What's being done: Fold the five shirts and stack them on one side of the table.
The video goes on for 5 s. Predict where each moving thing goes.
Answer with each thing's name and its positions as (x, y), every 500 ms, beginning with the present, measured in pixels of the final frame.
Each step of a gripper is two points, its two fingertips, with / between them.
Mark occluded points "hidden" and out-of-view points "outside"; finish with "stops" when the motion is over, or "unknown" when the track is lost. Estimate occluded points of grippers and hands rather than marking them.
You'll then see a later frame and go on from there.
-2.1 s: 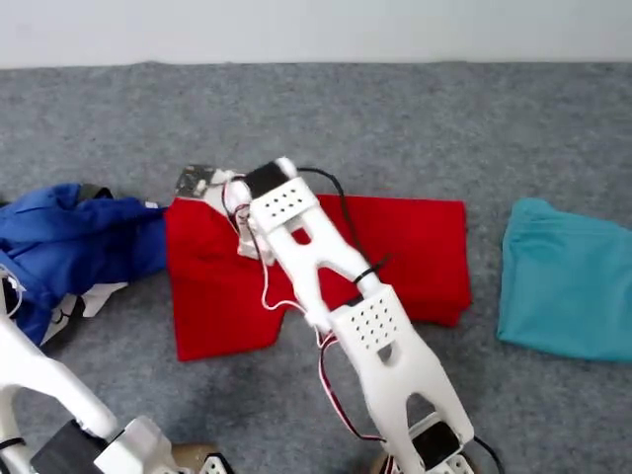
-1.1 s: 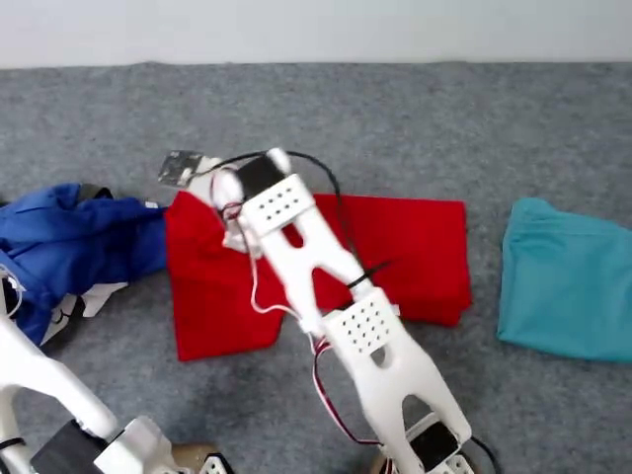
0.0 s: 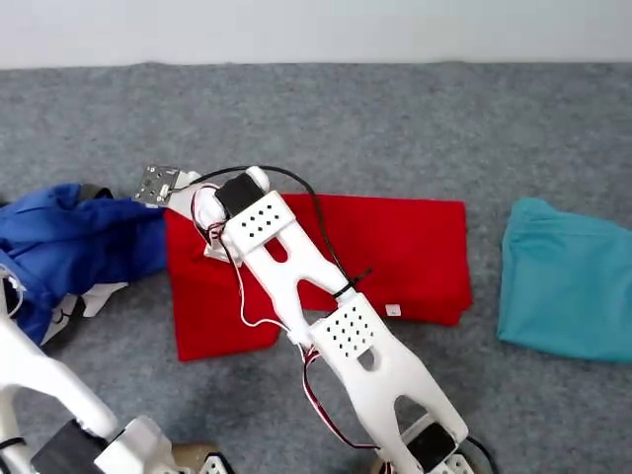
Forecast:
right gripper: (240, 253)/(249, 245) (211, 249)/(218, 241) (205, 253)/(211, 245) (224, 259)/(230, 251) (216, 254)/(222, 246) (194, 245)/(199, 237) (200, 247)/(207, 239) (259, 239)/(267, 232) (278, 261)/(288, 252) (277, 278)/(290, 267) (247, 290)/(261, 275)

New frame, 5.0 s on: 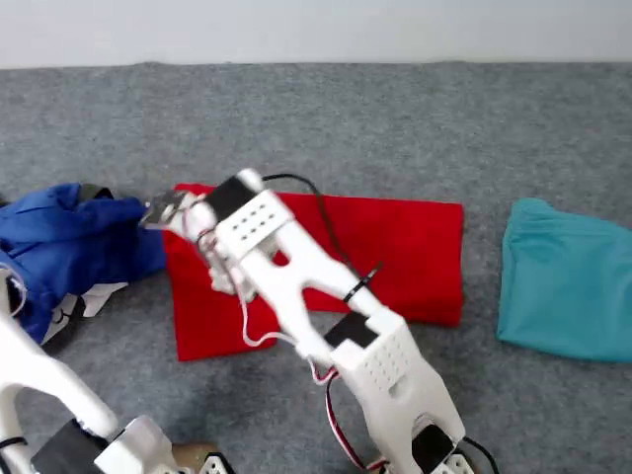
red shirt: (301, 264) (301, 264) (302, 264) (309, 256) (312, 254) stops
right gripper: (247, 290)/(261, 275) (202, 360)/(217, 341) (211, 346)/(216, 339) (217, 292)/(222, 286) (243, 269)/(248, 263) (268, 245)/(274, 240) (279, 238)/(287, 231) (260, 247)/(269, 238) (250, 245)/(260, 236) (244, 244)/(254, 236) (242, 253)/(250, 245)

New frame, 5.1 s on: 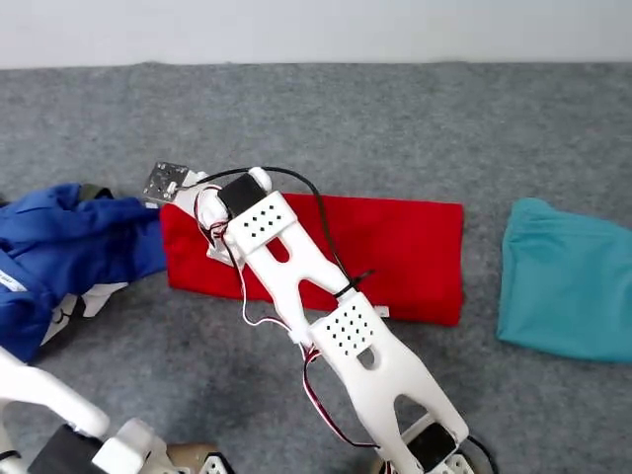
right gripper: (242, 255)/(250, 247) (265, 233)/(273, 226) (276, 230)/(284, 223) (263, 230)/(272, 222) (246, 233)/(255, 226) (257, 212)/(267, 204) (341, 208)/(358, 204) (406, 229)/(432, 227) (427, 249)/(455, 248) (444, 250)/(467, 252) (453, 253)/(462, 254)

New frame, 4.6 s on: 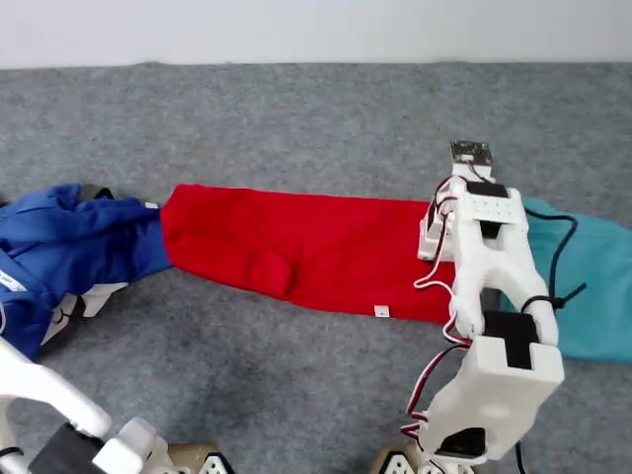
red shirt: (319, 250) (320, 250) (344, 253) (359, 258) (332, 251) (306, 244) (289, 241) stops
right gripper: (446, 252)/(466, 254) (455, 254)/(461, 254) (483, 247)/(489, 248) (485, 242)/(491, 243) (403, 224)/(409, 223) (322, 206)/(327, 203) (264, 195)/(270, 190) (241, 193)/(250, 186) (275, 225)/(283, 219) (245, 244)/(252, 237) (243, 235)/(250, 228)

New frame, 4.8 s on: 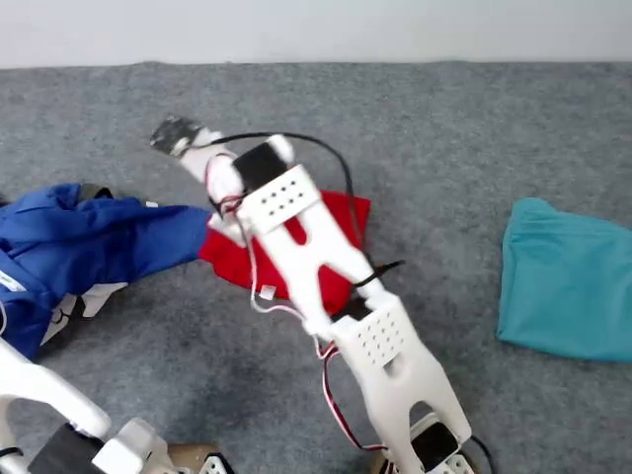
red shirt: (285, 242) (284, 242) (283, 242) (283, 243) (284, 244) (284, 244) (284, 244) (285, 244) (286, 244) (287, 245) (313, 273)
right gripper: (246, 227)/(253, 220) (238, 247)/(245, 240) (248, 245)/(255, 239) (286, 212)/(294, 206) (305, 264)/(317, 257) (321, 262)/(335, 256) (333, 244)/(352, 237) (328, 271)/(353, 261) (315, 278)/(340, 268) (302, 285)/(328, 275) (329, 326)/(352, 306)

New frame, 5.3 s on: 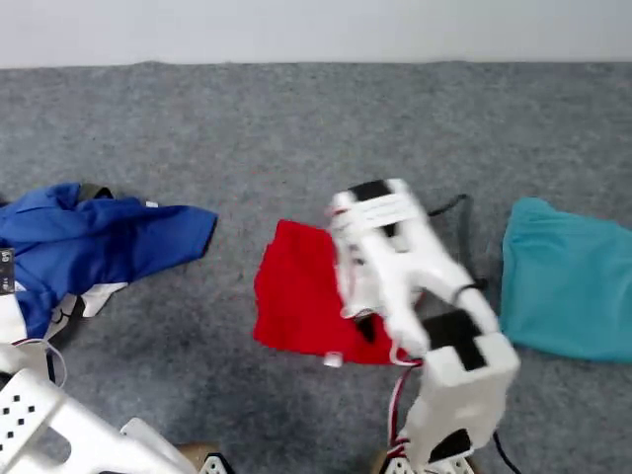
red shirt: (339, 297) (364, 265) (375, 252) (375, 253) (376, 258) (376, 259) (376, 259) (376, 259) (376, 257) (381, 253) (414, 258)
right gripper: (369, 341)/(391, 320) (426, 279)/(443, 264) (432, 262)/(447, 249) (404, 273)/(420, 264) (387, 316)/(401, 309) (387, 285)/(398, 280) (408, 258)/(423, 259) (412, 252)/(435, 259) (403, 255)/(420, 263) (411, 253)/(420, 257) (451, 244)/(458, 247)

